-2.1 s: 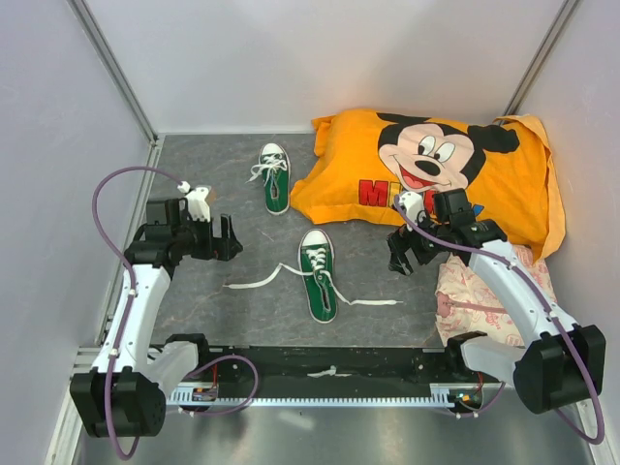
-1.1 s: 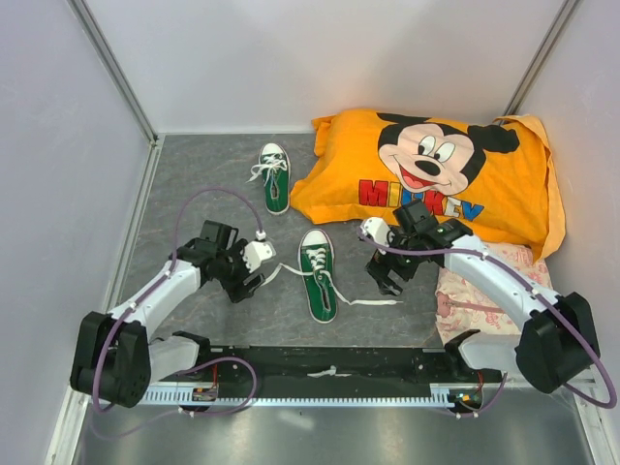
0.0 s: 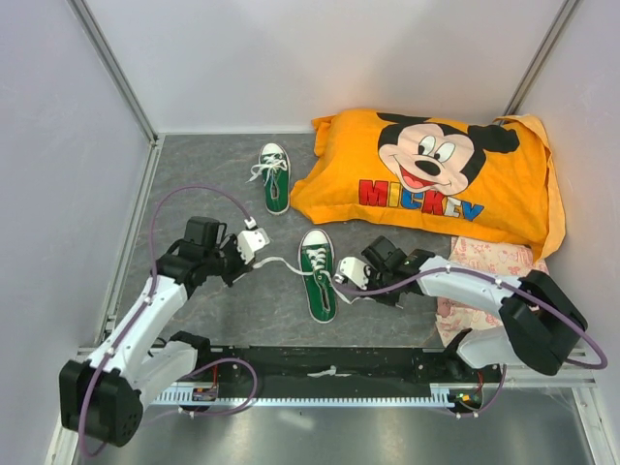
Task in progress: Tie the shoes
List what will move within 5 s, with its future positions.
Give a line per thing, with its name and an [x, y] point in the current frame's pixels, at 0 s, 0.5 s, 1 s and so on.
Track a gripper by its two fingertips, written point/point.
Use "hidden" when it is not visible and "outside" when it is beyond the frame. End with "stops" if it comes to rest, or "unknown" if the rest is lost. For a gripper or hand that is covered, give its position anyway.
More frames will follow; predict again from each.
robot's left gripper: [253, 268]/[253, 268] [254, 271]/[254, 271] [248, 308]/[248, 308] [250, 319]/[250, 319] [258, 299]/[258, 299] [264, 295]/[264, 295] [258, 310]/[258, 310] [280, 224]/[280, 224] [272, 218]/[278, 223] [267, 237]/[272, 249] [276, 265]/[276, 281]
robot's right gripper: [379, 299]/[379, 299] [359, 232]/[359, 232] [289, 244]/[289, 244] [263, 280]/[266, 272] [279, 235]/[290, 214] [252, 253]/[257, 236] [225, 245]/[231, 224] [311, 201]/[323, 186] [350, 253]/[355, 245] [350, 254]/[353, 250] [346, 257]/[350, 253]

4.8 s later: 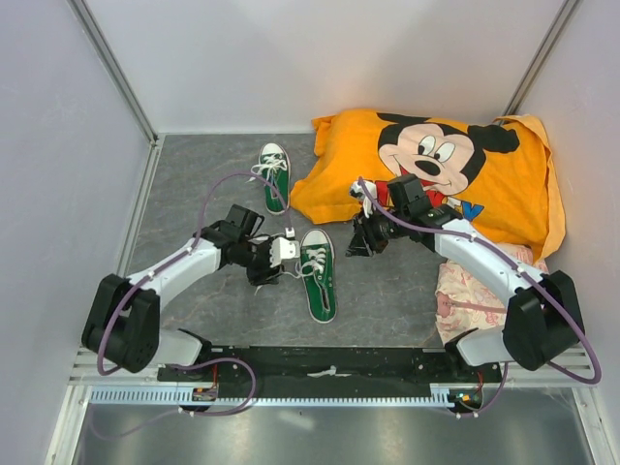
robot's left gripper: [277, 267]/[278, 281] [284, 272]/[284, 286] [285, 285]/[285, 285] [299, 281]/[299, 281] stops
robot's right gripper: [346, 253]/[349, 249] [346, 256]/[349, 252] [339, 252]/[342, 248] [316, 264]/[319, 259] [315, 266]/[315, 266] [316, 256]/[316, 256] [316, 263]/[319, 258] [315, 266]/[315, 266] [316, 251]/[316, 251] [315, 262]/[318, 258] [317, 266]/[317, 266]

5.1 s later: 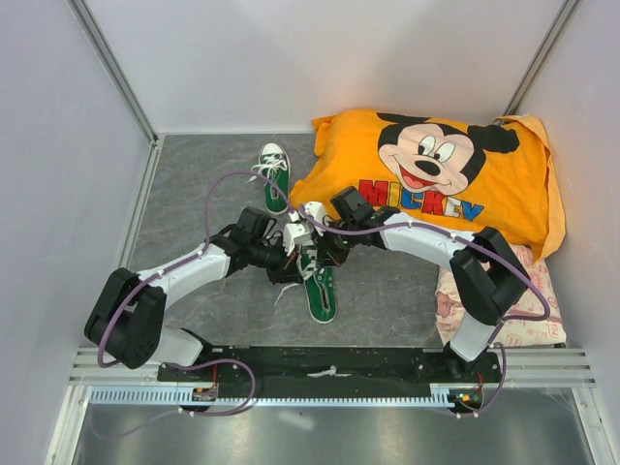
robot's left gripper: [303, 280]/[303, 280] [309, 272]/[309, 272] [318, 266]/[318, 266] [321, 262]/[321, 262] [320, 262]/[320, 262] [320, 262]/[320, 262] [321, 262]/[321, 262] [321, 261]/[322, 264] [311, 256]/[314, 267] [314, 238]/[319, 248] [320, 248]/[320, 248]
robot's right gripper: [317, 266]/[317, 266] [319, 259]/[319, 259] [318, 260]/[318, 260] [320, 263]/[320, 263] [327, 253]/[329, 252] [324, 253]/[326, 252] [321, 257]/[322, 256] [323, 252]/[323, 252] [324, 243]/[324, 243] [320, 243]/[320, 243] [318, 241]/[318, 241]

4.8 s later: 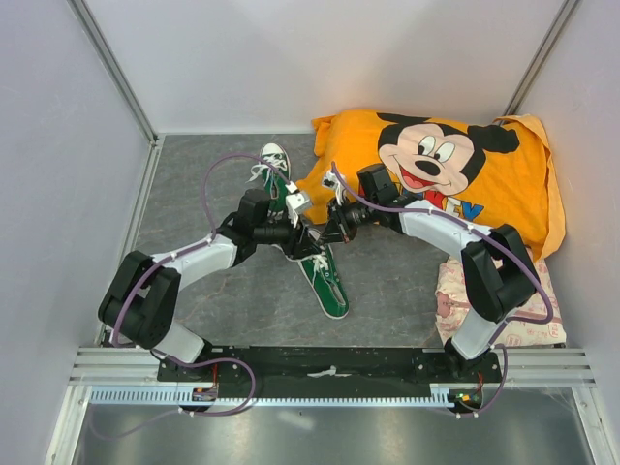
robot's left gripper: [317, 243]/[321, 250] [320, 243]/[320, 243] [324, 242]/[324, 242] [324, 245]/[324, 245] [324, 245]/[324, 245] [320, 245]/[320, 245] [307, 247]/[307, 247] [290, 241]/[290, 241] [302, 249]/[302, 249] [303, 245]/[303, 245] [286, 246]/[286, 246]
robot's right gripper: [318, 242]/[318, 242] [319, 242]/[323, 234] [301, 274]/[302, 256] [292, 284]/[289, 260] [291, 265]/[290, 263] [303, 259]/[303, 259] [343, 271]/[343, 271] [358, 282]/[358, 282] [343, 296]/[343, 296] [339, 293]/[339, 293] [358, 276]/[358, 276]

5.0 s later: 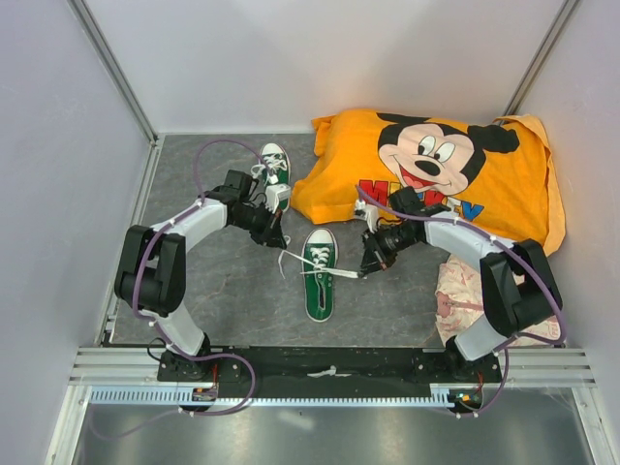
robot's left gripper: [286, 246]/[286, 246] [272, 245]/[277, 249] [268, 257]/[273, 262] [269, 260]/[274, 265] [268, 262]/[273, 267] [283, 265]/[287, 273] [295, 268]/[295, 268] [244, 268]/[244, 268] [248, 268]/[250, 272] [244, 227]/[260, 251] [269, 222]/[278, 251]
robot's right gripper: [359, 275]/[359, 275] [372, 266]/[380, 266] [339, 260]/[346, 249] [317, 273]/[321, 262] [317, 260]/[317, 260] [378, 242]/[378, 242] [395, 259]/[395, 259] [402, 261]/[402, 261] [393, 265]/[395, 263] [388, 237]/[410, 221] [375, 222]/[392, 197]

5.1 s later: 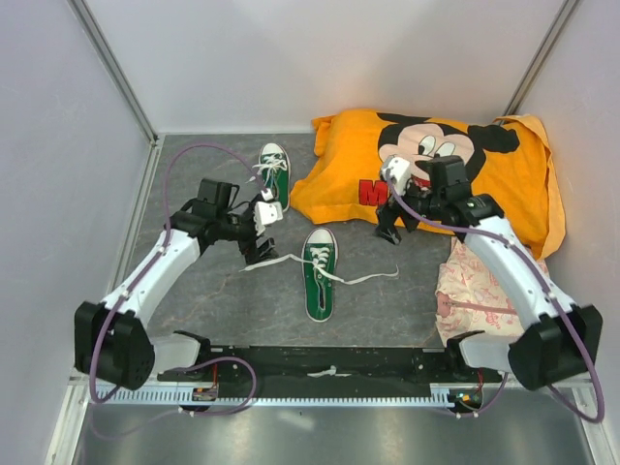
robot's left gripper: [273, 227]/[278, 254] [289, 248]/[287, 260] [293, 254]/[291, 263] [293, 261]/[293, 261] [299, 258]/[299, 258] [302, 268]/[302, 268] [303, 265]/[303, 265] [303, 267]/[303, 267] [305, 264]/[305, 264] [305, 263]/[305, 263] [309, 261]/[309, 261]
robot's right gripper: [374, 231]/[389, 208] [384, 264]/[400, 245] [389, 275]/[404, 256] [391, 276]/[403, 260] [384, 281]/[391, 271] [388, 281]/[392, 275] [372, 241]/[372, 241] [303, 213]/[303, 213] [307, 232]/[317, 217] [312, 259]/[319, 248] [311, 261]/[315, 256]

